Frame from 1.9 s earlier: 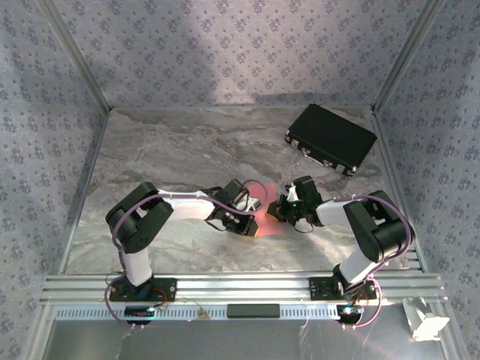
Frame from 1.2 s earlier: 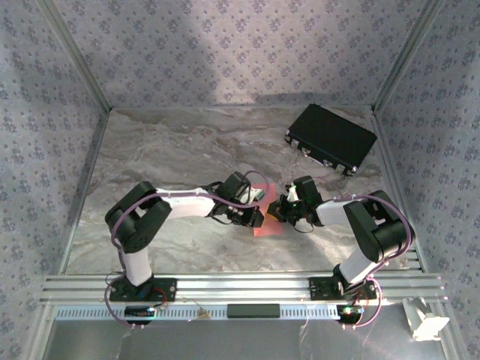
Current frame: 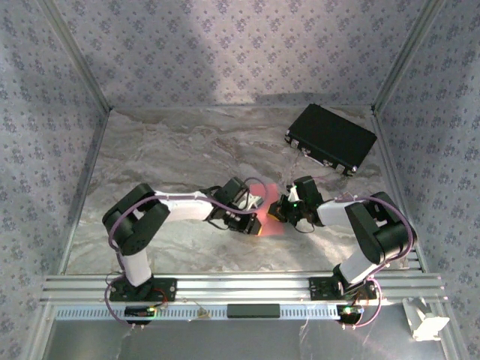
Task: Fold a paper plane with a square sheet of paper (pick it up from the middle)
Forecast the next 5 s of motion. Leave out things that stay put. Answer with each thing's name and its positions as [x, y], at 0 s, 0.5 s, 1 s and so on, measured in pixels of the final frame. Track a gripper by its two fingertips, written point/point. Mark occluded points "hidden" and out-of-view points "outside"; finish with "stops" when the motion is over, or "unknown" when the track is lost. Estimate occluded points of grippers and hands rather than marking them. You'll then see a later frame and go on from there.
robot's left gripper: [258, 233]/[260, 233] [264, 224]/[264, 224] [262, 227]/[262, 227] [262, 227]/[262, 227] [262, 227]/[262, 227] [262, 227]/[262, 227] [259, 230]/[260, 230] [254, 231]/[255, 231] [265, 226]/[266, 226] [258, 233]/[259, 233] [261, 211]/[261, 211]
robot's right gripper: [268, 213]/[268, 213] [268, 213]/[268, 213] [268, 210]/[268, 210] [270, 213]/[270, 213] [282, 202]/[282, 202] [268, 211]/[268, 211] [269, 215]/[269, 216] [269, 215]/[269, 215] [269, 215]/[269, 215] [269, 215]/[269, 215] [273, 206]/[276, 208]

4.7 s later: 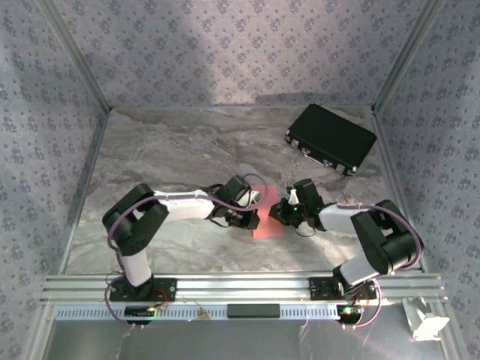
pink paper sheet: [265, 212] [265, 212] [265, 212] [265, 212] [265, 211] [265, 211] [265, 211] [267, 210] [271, 206] [276, 201] hidden
robot's left gripper: [257, 227]/[257, 227] [262, 208]/[262, 208] [259, 217]/[259, 217] [259, 217]/[259, 217] [259, 217]/[259, 217] [258, 218]/[258, 218] [259, 218]/[259, 218] [259, 218]/[259, 218] [258, 217]/[260, 217] [247, 194]/[251, 195] [214, 189]/[227, 190]
robot's right gripper: [269, 214]/[270, 215] [279, 209]/[284, 213] [278, 220]/[285, 226] [274, 226]/[283, 232] [270, 223]/[278, 229] [268, 211]/[276, 217] [270, 208]/[275, 212] [272, 210]/[274, 212] [273, 210]/[274, 210] [281, 199]/[281, 199] [290, 196]/[291, 196]

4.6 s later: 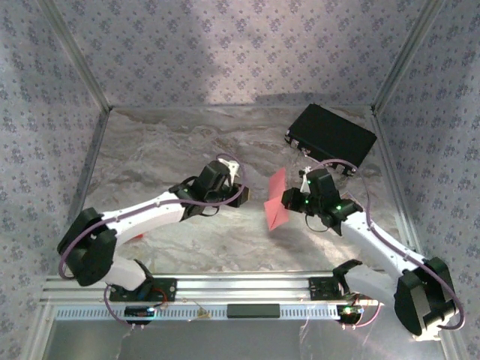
pink paper sheet: [277, 200] hidden hidden hidden hidden [263, 212] stops
robot's left gripper: [244, 192]/[248, 193] [210, 187]/[225, 189] [185, 189]/[211, 186] [174, 194]/[200, 188] [173, 195]/[194, 189] [206, 201]/[220, 198] [231, 206]/[240, 203] [241, 210]/[248, 207] [246, 212]/[251, 209] [249, 212]/[253, 210] [245, 211]/[252, 209]
robot's right gripper: [282, 198]/[283, 198] [291, 196]/[292, 196] [295, 196]/[296, 195] [283, 201]/[284, 201] [243, 213]/[251, 210] [268, 204]/[272, 206] [270, 210]/[273, 211] [274, 216]/[275, 217] stops

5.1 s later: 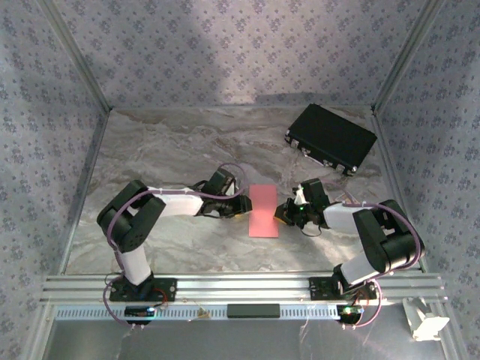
robot's right gripper: [274, 216]/[275, 216] [274, 216]/[275, 216] [274, 216]/[275, 216] [274, 216]/[275, 216] [274, 216]/[275, 216] [275, 215]/[279, 217] [255, 218]/[267, 214] [243, 239]/[251, 226] [248, 236]/[254, 225] [248, 231]/[252, 224] [248, 230]/[252, 224]

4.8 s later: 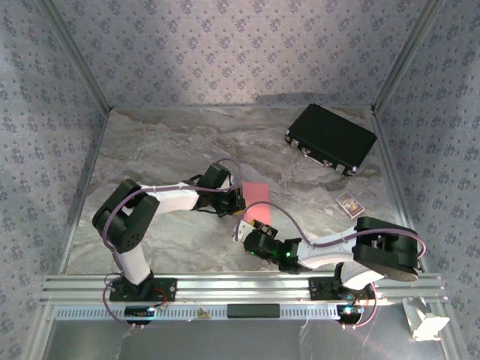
pink paper sheet: [257, 209] [257, 207] [256, 205] [256, 203] [258, 209] [254, 218] [256, 217] [257, 216] stops
robot's left gripper: [245, 209]/[246, 209] [245, 209]/[246, 209] [242, 207]/[245, 206] [227, 201]/[235, 197] [229, 201]/[237, 197] [241, 196]/[246, 194] [254, 202]/[257, 201] [252, 207]/[255, 206] stops
robot's right gripper: [247, 231]/[252, 224] [249, 229]/[251, 225] [250, 226]/[250, 226] [258, 221]/[258, 221] [254, 231]/[254, 230] [244, 234]/[244, 234] [248, 232]/[248, 232] [251, 229]/[251, 229] [257, 225]/[257, 224] [261, 224]/[261, 224] [263, 224]/[263, 224]

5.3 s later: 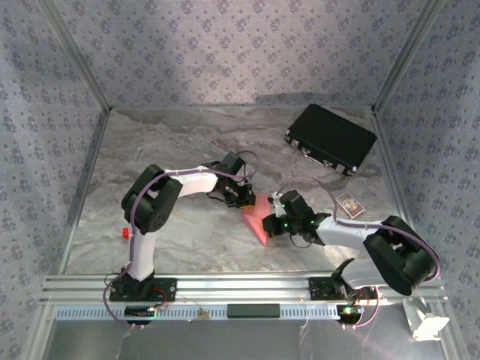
robot's left gripper: [252, 207]/[254, 206] [252, 207]/[254, 206] [252, 207]/[254, 206] [252, 207]/[254, 206] [252, 207]/[254, 206] [252, 207]/[254, 206] [251, 205]/[254, 205] [250, 202]/[253, 201] [257, 216]/[258, 216] [256, 218]/[256, 218] [253, 221]/[253, 221]

